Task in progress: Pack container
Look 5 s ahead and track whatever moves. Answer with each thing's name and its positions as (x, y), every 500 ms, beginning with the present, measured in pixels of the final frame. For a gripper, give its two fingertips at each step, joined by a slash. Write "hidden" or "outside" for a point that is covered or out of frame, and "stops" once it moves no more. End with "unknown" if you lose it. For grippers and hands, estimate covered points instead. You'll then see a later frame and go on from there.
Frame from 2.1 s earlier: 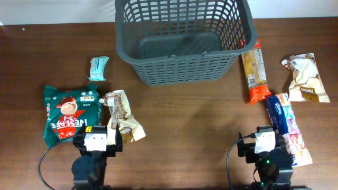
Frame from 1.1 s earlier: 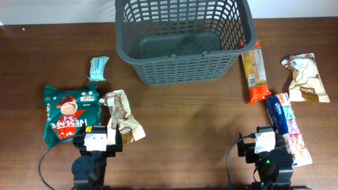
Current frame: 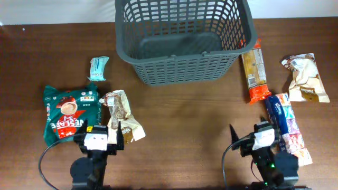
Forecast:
green Nescafe bag: (72, 115) (72, 115) (72, 115) (72, 115) (72, 115) (72, 115) (72, 115) (75, 114) (76, 111) (68, 106) (51, 63)
robot's left gripper: (90, 120)/(119, 122) (91, 118)/(121, 122) (63, 84)/(99, 85) (50, 65)/(82, 62) (51, 98)/(83, 91) (37, 115)/(69, 105) (13, 124)/(38, 108) (49, 113)/(68, 103) (79, 102)/(80, 101) (67, 104)/(67, 104) (31, 50)/(31, 50)
robot's right gripper: (231, 125)/(258, 116) (219, 130)/(243, 112) (228, 101)/(254, 88) (255, 64)/(290, 54) (261, 66)/(295, 62) (255, 68)/(285, 66) (255, 70)/(285, 67) (255, 77)/(285, 75) (255, 77)/(285, 75) (255, 80)/(285, 78) (254, 82)/(284, 79)

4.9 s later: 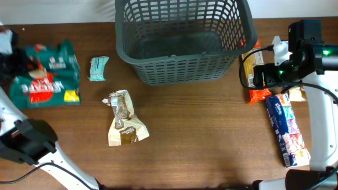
green Nescafe bag: (46, 75) (71, 13) (161, 13) (185, 33) (184, 44) stops
beige and brown pouch: (125, 119) (125, 119) (125, 119) (125, 119) (125, 119) (125, 119) (125, 119) (125, 119) (123, 118) (117, 118) (84, 79)
robot's left gripper: (35, 64)/(36, 64) outside outside (181, 20)/(182, 21) (168, 9)/(180, 17) outside/(96, 4) (48, 66)/(76, 64) (95, 108)/(113, 105) (117, 116)/(132, 117) (125, 122)/(126, 122) (68, 67)/(69, 67)
robot's right gripper: (254, 82)/(284, 79) (253, 81)/(283, 79) (252, 81)/(282, 79) (251, 81)/(281, 79) (251, 83)/(279, 81) (250, 84)/(279, 82) (250, 84)/(278, 82) stops

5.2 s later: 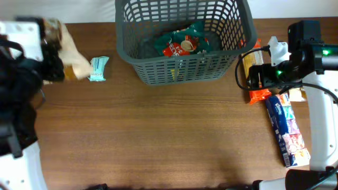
beige and brown pouch: (63, 53) (121, 18) (154, 22) (164, 37) (153, 50) stops
small light teal packet: (98, 69) (98, 69) hidden hidden (98, 69) (98, 69) (98, 69) (98, 69) (97, 65) (93, 57) hidden
robot's left gripper: (50, 34)/(51, 34) outside (167, 12)/(168, 12) (166, 18)/(176, 22) outside/(140, 2) (69, 43)/(91, 42) (87, 68)/(104, 68) (90, 68)/(106, 69) (100, 74)/(102, 74) (85, 41)/(86, 41) outside
robot's right gripper: (248, 82)/(276, 81) (246, 82)/(274, 81) (246, 83)/(274, 81) (246, 85)/(274, 83) (246, 85)/(274, 84) (246, 84)/(274, 83) (246, 85)/(274, 83) (246, 88)/(274, 86) (246, 91)/(274, 90) stops

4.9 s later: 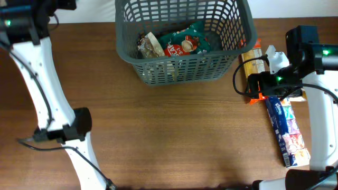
small light teal packet: hidden hidden (178, 17) (169, 33) (160, 50) (158, 54) stops
robot's left gripper: outside (174, 12)/(175, 13) (171, 20)/(174, 22) (165, 26)/(178, 36) outside/(154, 13) outside/(36, 15) outside/(18, 50) (1, 75)/(32, 66) stops
robot's right gripper: (246, 93)/(274, 92) (245, 94)/(273, 93) (244, 95)/(272, 95) (244, 95)/(271, 95) (243, 80)/(270, 80) (250, 58)/(279, 56) (269, 62)/(305, 60) (267, 57)/(294, 63) (249, 75)/(272, 80) (246, 76)/(267, 80) (245, 81)/(261, 84)

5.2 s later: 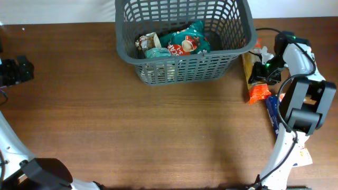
orange spaghetti pack: (255, 71) (261, 68) (262, 22) (220, 16) (202, 14) (193, 26) (184, 42) (182, 45) stops
robot's right gripper: (250, 82)/(256, 83) (257, 77)/(258, 78) (279, 16)/(280, 17) (209, 21)/(211, 20) (207, 17)/(209, 14) (201, 33)/(202, 30) (193, 35)/(209, 12) outside (290, 70)/(315, 79) (292, 69)/(318, 78) (294, 66)/(320, 75)

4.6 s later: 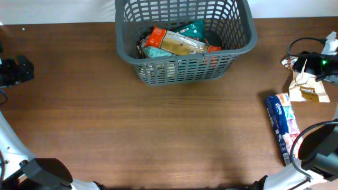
beige and brown pouch: (306, 78) (306, 78) (306, 78) (305, 78) (305, 77) (304, 73) hidden hidden (156, 27) (169, 42) (173, 46)
robot's right gripper: (294, 66)/(321, 75) (291, 70)/(316, 79) (289, 81)/(312, 91) (291, 77)/(311, 88) (294, 78)/(309, 86) (300, 81)/(300, 81) (309, 37)/(309, 37) outside (172, 26)/(173, 26) (176, 43)/(182, 38) (187, 13)/(203, 1)

